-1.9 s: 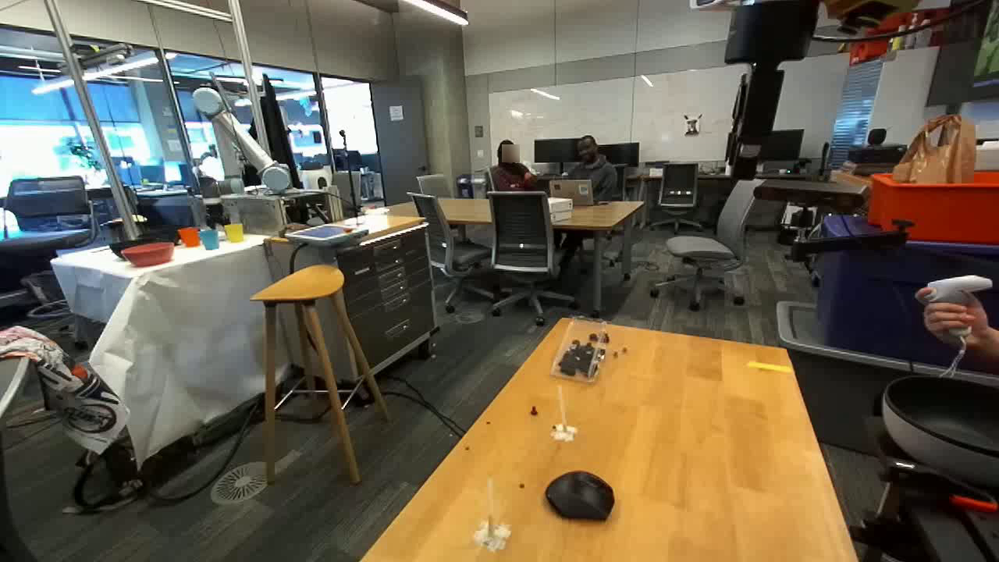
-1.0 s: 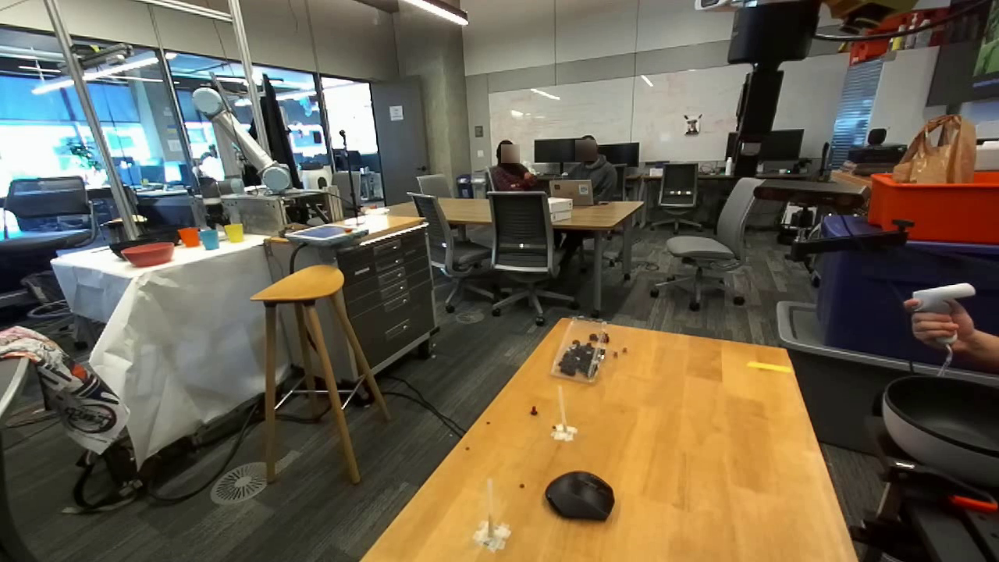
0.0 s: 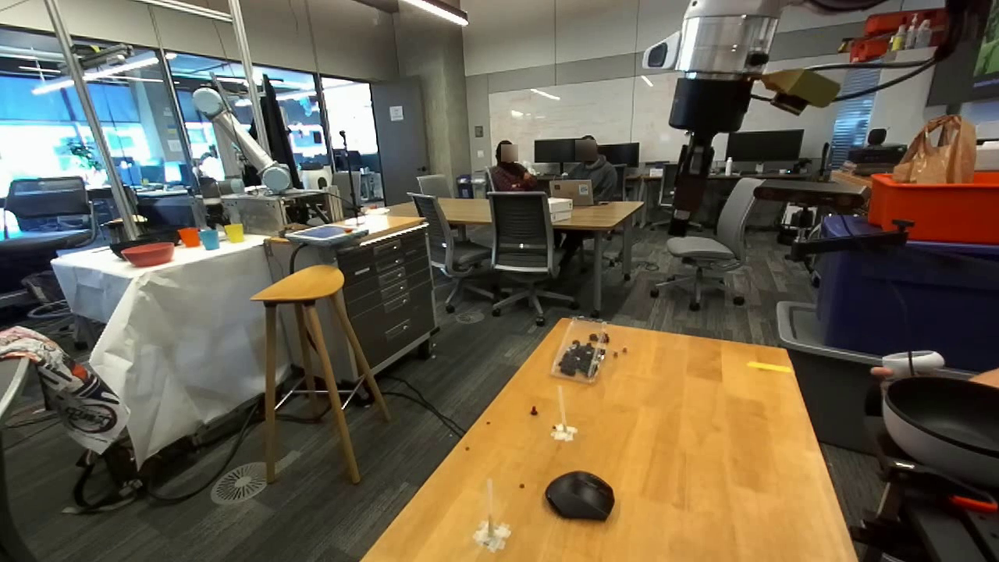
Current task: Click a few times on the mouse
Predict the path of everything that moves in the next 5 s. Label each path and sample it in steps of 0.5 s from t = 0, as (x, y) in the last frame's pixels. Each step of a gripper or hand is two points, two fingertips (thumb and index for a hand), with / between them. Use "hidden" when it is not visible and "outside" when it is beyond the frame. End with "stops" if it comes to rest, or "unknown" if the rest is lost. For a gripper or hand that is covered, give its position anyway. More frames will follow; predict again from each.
white VR controller: (912, 367) hidden hidden (874, 476) hidden hidden hidden hidden (927, 322) (930, 333) (932, 341)
human hand: (873, 370)/(885, 384) (869, 400)/(874, 414) (866, 429)/(863, 445) outside outside outside outside outside (886, 318)/(893, 336) (887, 329)/(895, 347) (890, 337)/(898, 354)
gripper: (678, 232)/(677, 235) (649, 292)/(649, 293) (644, 346)/(644, 347) (639, 379)/(639, 379) (630, 416)/(630, 417) (618, 444)/(618, 445) (620, 442)/(620, 443) (623, 438)/(623, 441) (616, 444)/(616, 451) (590, 455)/(590, 456) (587, 466)/(587, 467)

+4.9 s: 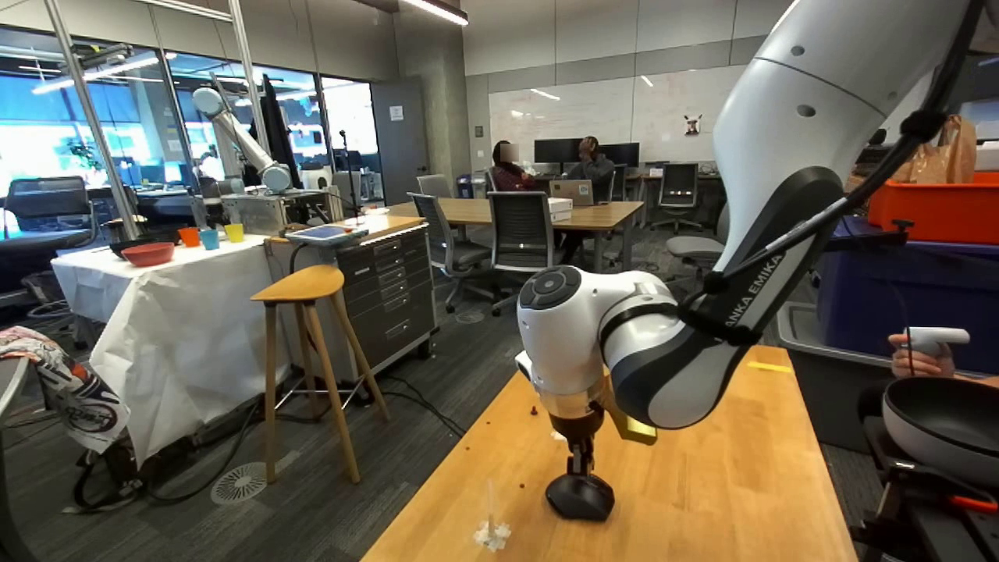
white VR controller: (932, 342) (934, 337) (932, 318) (932, 307) (932, 295) (930, 317) (928, 337) (920, 349) (923, 347) (931, 319) (946, 296)
human hand: (890, 337)/(898, 354) (893, 333)/(901, 350) (891, 314)/(899, 331) (891, 305)/(902, 321) (891, 297)/(905, 311) (890, 317)/(901, 332) (887, 336)/(896, 353) (877, 347)/(887, 363) (881, 345)/(890, 362) (889, 316)/(899, 331) (901, 294)/(911, 310)
gripper: (587, 464)/(587, 465) (586, 471)/(585, 472) (584, 471)/(584, 472) (575, 451)/(575, 452) (580, 443)/(580, 445) (594, 450)/(594, 452) (607, 466)/(607, 467) (605, 477)/(605, 478) (592, 478)/(592, 479) (588, 478)/(588, 478) (583, 458)/(583, 459)

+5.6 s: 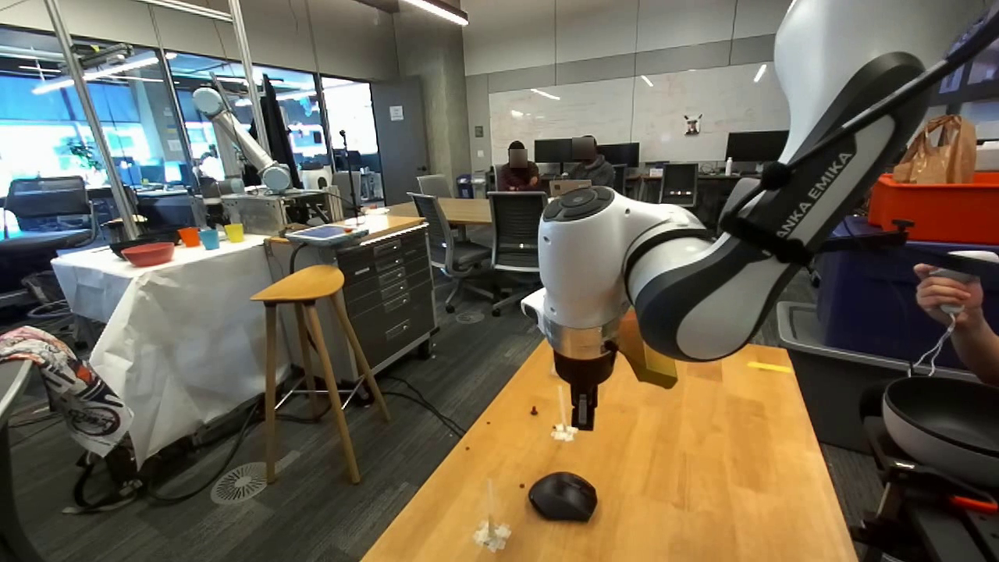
white VR controller: (965, 270) (951, 294) (937, 319) (929, 339) (924, 354) (924, 353) (930, 318) (941, 283) (954, 253) (943, 225) (938, 216)
human hand: (916, 269)/(926, 284) (907, 293)/(916, 309) (895, 317)/(904, 333) (884, 335)/(892, 352) (879, 351)/(887, 368) (882, 350)/(890, 367) (889, 316)/(900, 332) (903, 286)/(913, 300) (923, 262)/(923, 273) (927, 226)/(914, 238) (917, 217)/(910, 229)
gripper: (585, 426)/(585, 426) (594, 424)/(594, 425) (604, 440)/(604, 440) (607, 461)/(607, 462) (591, 474)/(591, 475) (579, 479)/(579, 480) (585, 478)/(585, 479) (592, 457)/(592, 458) (596, 425)/(596, 426) (616, 397)/(616, 397) (638, 395)/(638, 395)

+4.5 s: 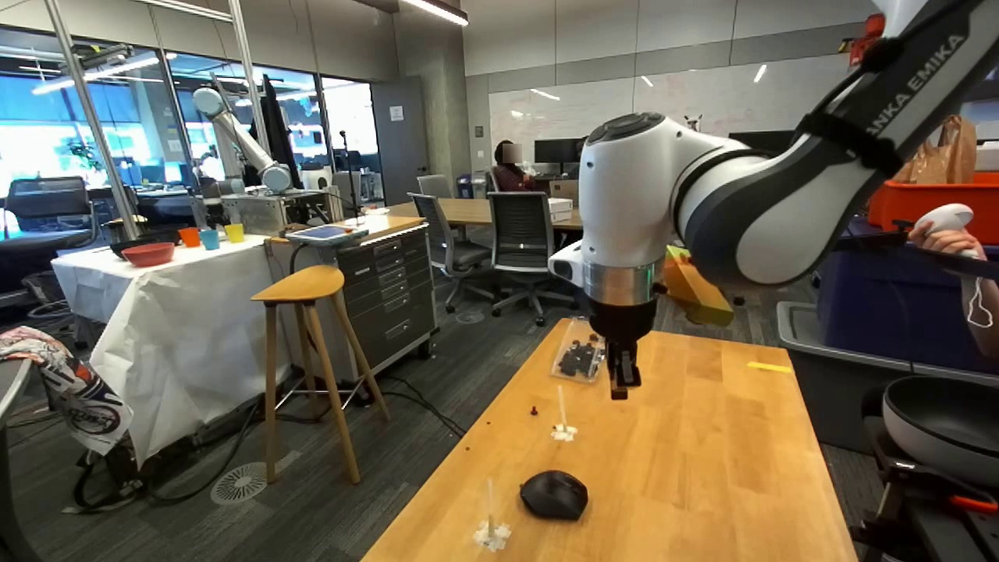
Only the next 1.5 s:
white VR controller: (943, 223) (937, 215) (932, 207) (927, 200)
human hand: (927, 223)/(913, 236) (916, 216)/(910, 229) (905, 209)/(907, 222) (894, 203)/(904, 215)
gripper: (618, 395)/(618, 396) (639, 395)/(639, 395) (655, 363)/(656, 364) (659, 343)/(660, 344)

